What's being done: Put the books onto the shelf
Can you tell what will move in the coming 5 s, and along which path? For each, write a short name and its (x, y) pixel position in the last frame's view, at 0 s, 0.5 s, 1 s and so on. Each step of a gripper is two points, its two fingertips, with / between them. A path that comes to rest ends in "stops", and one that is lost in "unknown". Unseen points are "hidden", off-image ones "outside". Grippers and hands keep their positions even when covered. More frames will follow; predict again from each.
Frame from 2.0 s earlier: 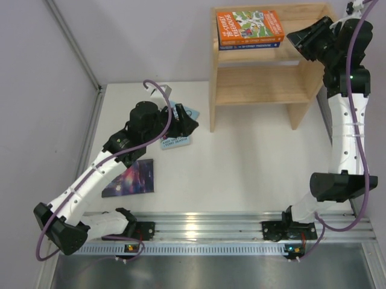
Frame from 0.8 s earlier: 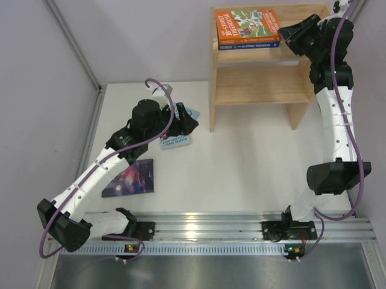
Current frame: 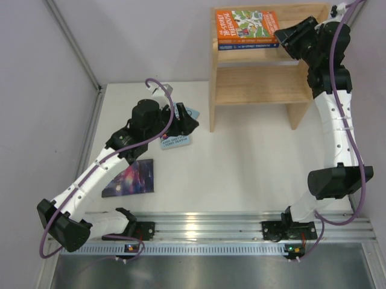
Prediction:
robot's left gripper: (183, 123)/(197, 123) (183, 123)/(197, 123) (183, 123)/(197, 123) (183, 123)/(197, 123) (183, 123)/(197, 123) (183, 123)/(197, 123) (183, 123)/(197, 123) (162, 115)/(175, 111) (152, 128)/(162, 120) (160, 130)/(168, 123) (168, 132)/(169, 131)
robot's right gripper: (275, 33)/(279, 38) (275, 29)/(286, 39) (281, 39)/(283, 41) (263, 42)/(265, 44) (259, 44)/(261, 46) (259, 42)/(260, 43) (259, 44)/(261, 45) (262, 55)/(270, 60) (248, 115)/(261, 119) (248, 131)/(261, 133) (245, 136)/(258, 139)

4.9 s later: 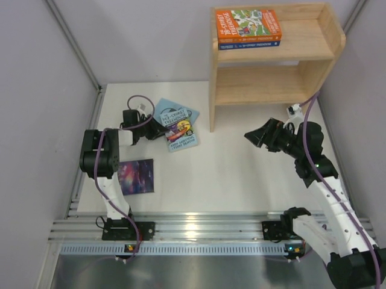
light blue Treehouse book: (179, 129) (183, 142) (187, 155) (195, 160) (201, 160) (213, 157) (213, 165) (213, 173) (213, 162) (219, 120) (223, 101)
robot's left gripper: (167, 133)/(169, 131) (169, 142)/(170, 141) (172, 163)/(173, 161) (183, 163)/(184, 161) (186, 164)/(187, 162) (184, 167)/(192, 162) (187, 165)/(193, 163) (191, 161)/(195, 162) (196, 160)/(196, 161) (201, 127)/(201, 127) (207, 93)/(208, 91)
robot's right gripper: (246, 134)/(259, 137) (240, 154)/(252, 163) (217, 158)/(228, 170) (204, 166)/(212, 180) (209, 168)/(212, 175) (230, 159)/(231, 160) (236, 162)/(237, 162) (233, 173)/(234, 173) (232, 163)/(233, 163) (239, 128)/(248, 134) (247, 100)/(251, 110)

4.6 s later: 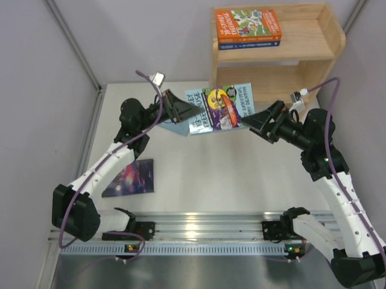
light blue Treehouse book: (220, 108) (224, 99) (227, 89) (236, 61) (248, 20) (255, 4) (259, 7) (262, 11) (262, 14) (262, 17) (262, 18)
robot's left gripper: (203, 109)/(203, 108) (209, 93)/(209, 91) (210, 89)/(210, 88) (207, 89)/(206, 82) (192, 95)/(193, 92) (191, 108)/(195, 104) (191, 114)/(196, 109) stops
robot's right gripper: (242, 118)/(251, 127) (246, 97)/(249, 106) (249, 95)/(250, 96) (260, 66)/(260, 68) (288, 9)/(288, 12) (277, 11)/(277, 14) (277, 13)/(278, 16) (279, 15)/(280, 19) (281, 19)/(284, 30) (287, 21)/(290, 34) (291, 19)/(293, 28)

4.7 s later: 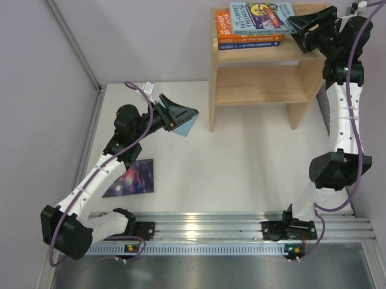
light blue Treehouse book: (262, 18) (262, 18) (262, 17) (261, 17) (255, 17) (252, 19) stops
robot's right gripper: (289, 19)/(291, 30) (292, 22)/(293, 26) (291, 22)/(292, 26) (289, 22)/(290, 25) (283, 21)/(284, 25) (281, 19)/(283, 27) (286, 17)/(288, 23) stops

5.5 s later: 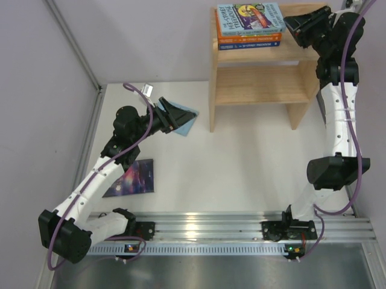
robot's left gripper: (187, 117)/(195, 113) (187, 117)/(195, 113) (187, 117)/(195, 113) (187, 117)/(195, 113) (187, 117)/(195, 113) (185, 118)/(194, 114) (159, 122)/(169, 109) (125, 151)/(129, 131) (107, 180)/(107, 161) (97, 187)/(97, 171) (106, 181)/(108, 170)
robot's right gripper: (284, 19)/(285, 22) (281, 21)/(283, 24) (282, 22)/(283, 25) (282, 23)/(283, 26) (282, 24)/(283, 26) (281, 22)/(284, 28) (289, 19)/(293, 30) (254, 67)/(268, 75) (179, 145)/(194, 145) (151, 158)/(162, 159) (153, 169)/(161, 169)

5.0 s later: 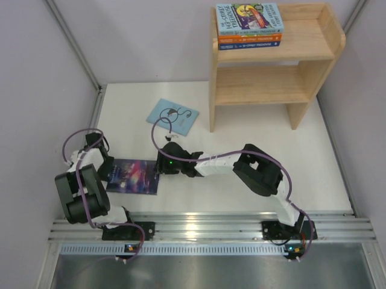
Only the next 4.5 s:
dark purple book: (134, 176) (174, 180) (179, 183) (183, 186) (187, 188) (189, 188) (190, 187) (198, 189) (212, 192) (216, 192)
robot's left gripper: (107, 180)/(110, 169) (156, 162)/(162, 152) (154, 162)/(162, 154) (156, 167)/(164, 160) (165, 174)/(174, 167) (165, 175)/(174, 169) (167, 176)/(176, 170) (181, 184)/(189, 179) (186, 183)/(196, 179) (189, 187)/(195, 185)
robot's right gripper: (155, 169)/(163, 169) (208, 163)/(216, 164) (199, 183)/(209, 188) (195, 175)/(199, 178) (214, 170)/(220, 174) (211, 188)/(219, 193) (211, 188)/(218, 192) (230, 158)/(237, 161) (241, 156)/(249, 160) (240, 188)/(245, 190)

